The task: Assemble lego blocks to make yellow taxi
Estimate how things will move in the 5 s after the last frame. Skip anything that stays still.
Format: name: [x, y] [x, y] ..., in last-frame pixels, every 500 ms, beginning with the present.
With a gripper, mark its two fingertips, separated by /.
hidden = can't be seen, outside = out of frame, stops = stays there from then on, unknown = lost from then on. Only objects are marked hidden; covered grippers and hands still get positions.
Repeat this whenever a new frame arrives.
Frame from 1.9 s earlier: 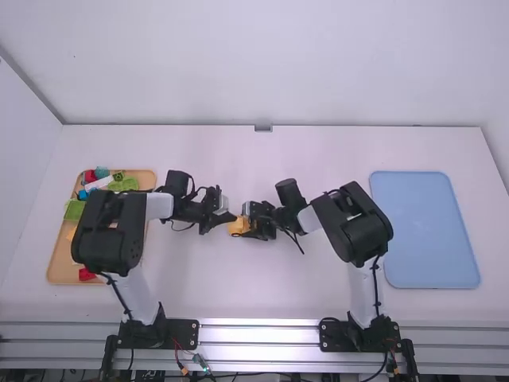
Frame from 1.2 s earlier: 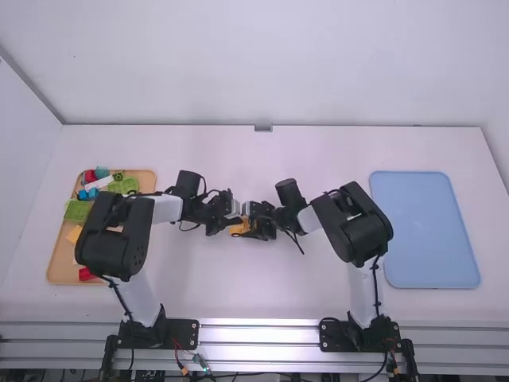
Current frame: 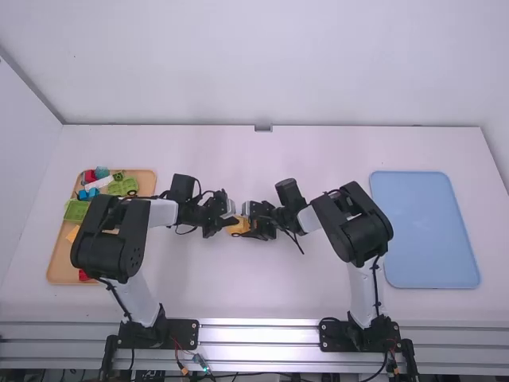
robot's left gripper: [238, 222]/[238, 222] [197, 165]/[211, 193] [169, 165]/[190, 178] [114, 200]/[144, 188] [36, 231]/[70, 211] [58, 220]/[79, 224] [68, 226]/[85, 233] [63, 232]/[79, 237] [65, 232]/[82, 238] [70, 234]/[80, 238] [69, 236]/[80, 240]
robot's right gripper: [243, 233]/[243, 216] [244, 240]/[245, 212] [252, 238]/[257, 210] [272, 216]/[282, 187] [275, 204]/[287, 174] [279, 198]/[291, 169] stops

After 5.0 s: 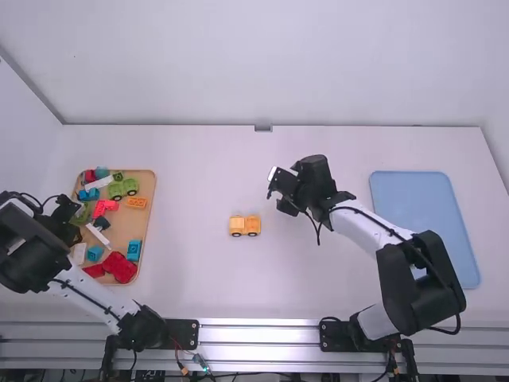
small yellow block: [76, 234] [76, 232] [91, 201] [107, 169] [155, 170] [203, 170] [251, 170] stops
robot's left gripper: [69, 236]/[80, 240] [72, 233]/[80, 235] [64, 223]/[71, 224] [106, 172]/[112, 176] [206, 153]/[209, 161] [248, 165]/[249, 174] [250, 170]/[251, 179] [251, 172]/[252, 181] stops
robot's right gripper: [279, 198]/[292, 169] [279, 198]/[292, 169] [273, 192]/[287, 163] [261, 168]/[282, 142] [263, 167]/[280, 143] [259, 181]/[268, 149] [260, 188]/[262, 152] [253, 180]/[256, 155] [252, 178]/[254, 158] [249, 179]/[251, 162] [249, 177]/[250, 167]

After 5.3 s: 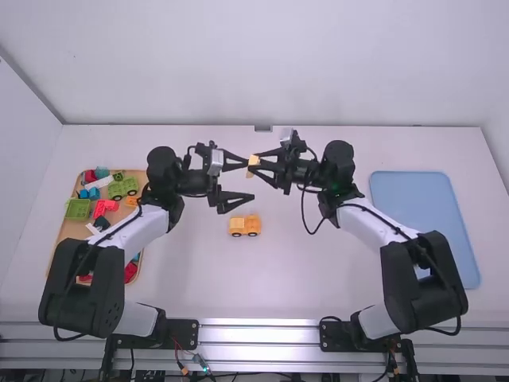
small yellow block: [253, 166] hidden hidden [280, 221] [279, 223] stops
robot's left gripper: [251, 163]/[253, 196] [231, 167]/[248, 189] [195, 150]/[218, 169] [188, 153]/[212, 170] [189, 155]/[212, 172] [187, 160]/[211, 174] [214, 178]/[223, 206] [234, 199]/[234, 228] [235, 209]/[234, 239] stops
robot's right gripper: [251, 166]/[253, 157] [285, 175]/[292, 172] [282, 212]/[287, 205] [273, 224]/[274, 216] [275, 231]/[277, 211] [269, 233]/[273, 205] [279, 223]/[284, 195] [281, 236]/[285, 207] [279, 237]/[281, 213] [279, 229]/[280, 217] [276, 228]/[277, 221]

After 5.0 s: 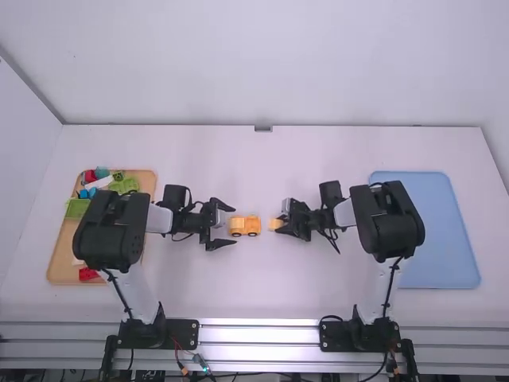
small yellow block: [276, 224] [266, 223] [255, 224] stops
robot's left gripper: [236, 211]/[237, 241] [245, 212]/[246, 241] [247, 218]/[247, 235] stops
robot's right gripper: [276, 228]/[277, 221] [267, 227]/[267, 219] [257, 230]/[256, 222] [255, 228]/[255, 220] [254, 225]/[253, 217] [254, 225]/[254, 217] [253, 225]/[253, 217] [254, 228]/[253, 215] [252, 228]/[252, 213] [251, 220]/[251, 220] [249, 220]/[249, 220]

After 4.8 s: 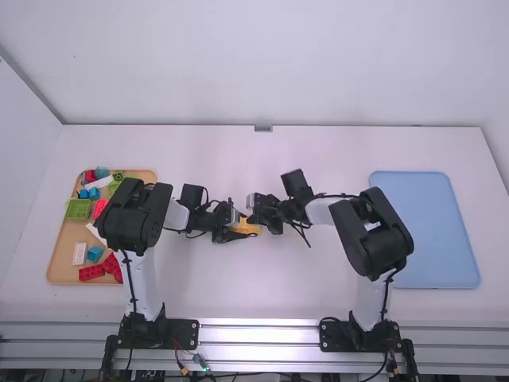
robot's left gripper: [247, 219]/[247, 235] [247, 218]/[247, 235] [247, 216]/[248, 238] [240, 217]/[241, 244] [201, 189]/[210, 211] [112, 196]/[143, 190] [113, 208]/[143, 198] [119, 211]/[139, 187] [127, 213]/[137, 194] [134, 213]/[146, 189] [136, 215]/[149, 194]
robot's right gripper: [249, 221]/[249, 221] [249, 220]/[249, 220] [266, 206]/[272, 177] [274, 203]/[286, 177] [275, 199]/[289, 173] [277, 188]/[294, 165] [275, 181]/[295, 160] [274, 181]/[294, 160] [271, 183]/[291, 161] [271, 183]/[291, 162] [272, 187]/[292, 166]

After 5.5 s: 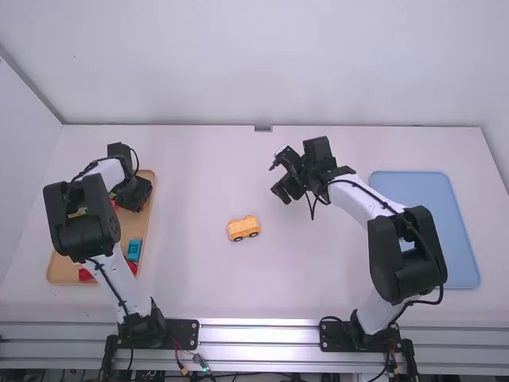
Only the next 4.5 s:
long orange-yellow brick: hidden hidden hidden [212, 168] [226, 174] [236, 179] [240, 178] [269, 172] hidden [282, 224]
robot's left gripper: [139, 210]/[146, 198] [140, 206]/[144, 200] [139, 182]/[144, 175] [213, 172]/[217, 174] [239, 182]/[240, 187] [240, 184]/[240, 190] [236, 172]/[242, 194] [198, 169]/[223, 174] stops
robot's right gripper: [273, 188]/[292, 167] [273, 189]/[293, 168] [262, 181]/[282, 162] [246, 176]/[250, 151] [236, 189]/[232, 171] [234, 182]/[233, 177] [231, 174]/[232, 168] [274, 175]/[280, 172] [280, 203]/[283, 196] [278, 227]/[279, 220]

